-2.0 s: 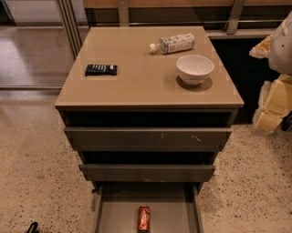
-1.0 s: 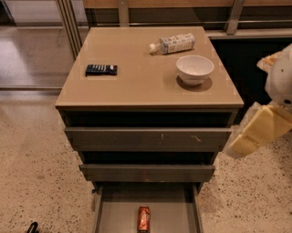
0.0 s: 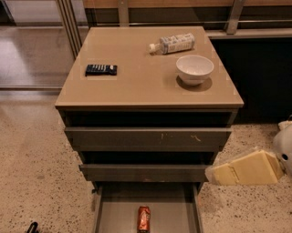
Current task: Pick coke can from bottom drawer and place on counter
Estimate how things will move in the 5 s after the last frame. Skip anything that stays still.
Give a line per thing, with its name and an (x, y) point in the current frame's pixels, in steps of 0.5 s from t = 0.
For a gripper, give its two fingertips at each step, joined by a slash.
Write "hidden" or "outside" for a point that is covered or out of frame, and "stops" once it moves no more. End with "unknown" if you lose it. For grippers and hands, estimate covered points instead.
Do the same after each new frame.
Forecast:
robot gripper with yellow fingers: (207, 173)/(280, 124) (202, 160)/(273, 140) (190, 147)/(252, 149) (183, 138)/(239, 148) (177, 139)/(231, 152) (165, 149)/(216, 164) (136, 171)/(183, 185) (137, 171)/(184, 185) (135, 178)/(181, 192) (132, 186)/(175, 201) (125, 191)/(167, 204)

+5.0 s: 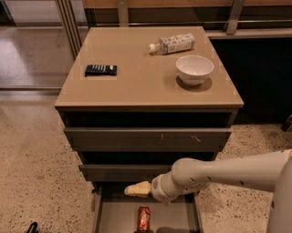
robot gripper with yellow fingers: (125, 191)/(167, 204) (126, 193)/(167, 207) (123, 197)/(163, 212) (121, 203)/(159, 218) (121, 210)/(158, 225) (121, 212)/(157, 227) (122, 214)/(156, 228) (125, 212)/(159, 227) (127, 210)/(159, 227) (129, 210)/(160, 228) (131, 212)/(156, 228)

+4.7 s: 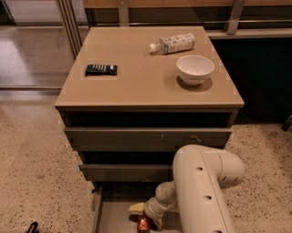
red coke can: (144, 219) (143, 219) (141, 219) (142, 218) (143, 216) (146, 215) (154, 213) (155, 209) (152, 206) (142, 209) (136, 204)
robot gripper with yellow fingers: (129, 210)/(160, 229) (132, 213)/(154, 227) (135, 216)/(148, 225) (136, 215)/(149, 224) (136, 214)/(150, 223) (140, 214)/(153, 222) (148, 213)/(161, 221) (149, 210)/(161, 217) (145, 206)/(158, 213) (133, 210)/(148, 215) (125, 206)/(141, 208)

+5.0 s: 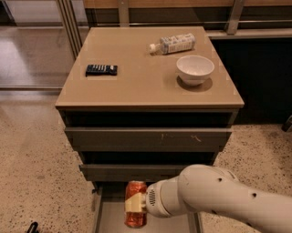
red coke can: (136, 204) (140, 187) (143, 169) (147, 145) (145, 114) (143, 91) (140, 88) (133, 83) (125, 69) (127, 60) (132, 57)
robot gripper with yellow fingers: (125, 206)/(141, 208) (129, 189)/(145, 190) (132, 171)/(149, 171) (135, 148)/(152, 146) (132, 116)/(151, 113) (129, 92)/(149, 89) (126, 89)/(146, 86) (119, 84)/(140, 81) (111, 70)/(133, 66) (114, 64)/(137, 60) (119, 63)/(144, 61)

